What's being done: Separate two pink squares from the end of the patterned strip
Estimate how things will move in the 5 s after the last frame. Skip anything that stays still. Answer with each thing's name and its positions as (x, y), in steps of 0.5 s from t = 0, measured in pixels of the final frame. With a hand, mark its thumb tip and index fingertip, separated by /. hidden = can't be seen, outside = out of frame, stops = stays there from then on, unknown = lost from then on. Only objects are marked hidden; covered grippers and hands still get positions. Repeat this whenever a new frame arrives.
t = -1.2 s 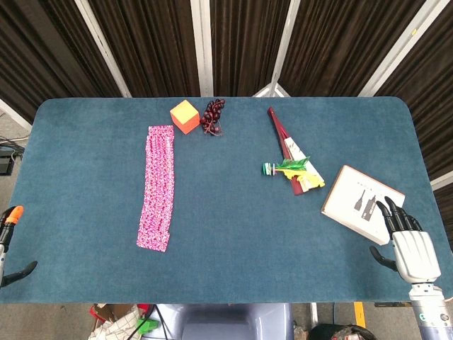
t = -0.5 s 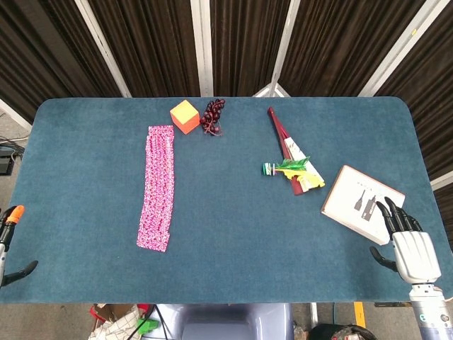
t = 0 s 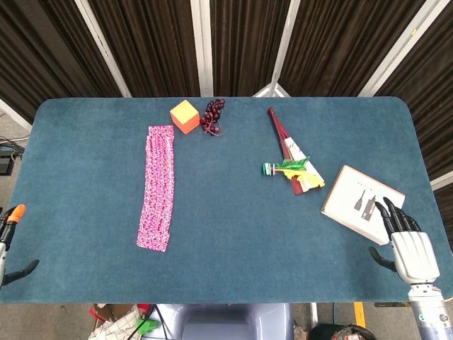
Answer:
pink patterned card: (153, 241) (153, 241) (153, 241) (153, 241) (153, 241) (152, 241) (148, 240) (132, 240) (120, 240) stops
left robot hand: (38, 260)/(23, 205) (54, 250)/(65, 211) (80, 255)/(101, 226) (106, 257)/(127, 233) (124, 258)/(145, 237) (128, 260)/(149, 239) (123, 261)/(144, 240) (107, 263)/(129, 241) (80, 262)/(99, 239) (87, 260)/(108, 237) (104, 257)/(127, 235)

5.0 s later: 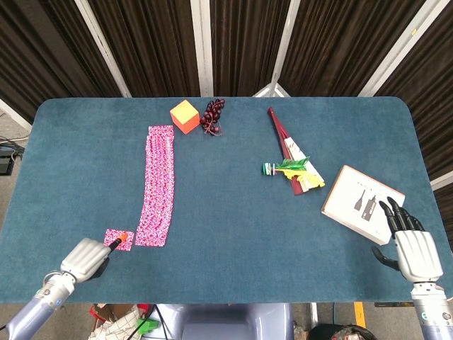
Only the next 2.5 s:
pink patterned card: (151, 237) (151, 237) (151, 237) (151, 242) (150, 257) (149, 266)
left robot hand: (104, 257)/(127, 235) (122, 257)/(144, 236) (130, 259)/(152, 238) (130, 265)/(152, 243) (129, 279)/(151, 259) (127, 289)/(152, 262)

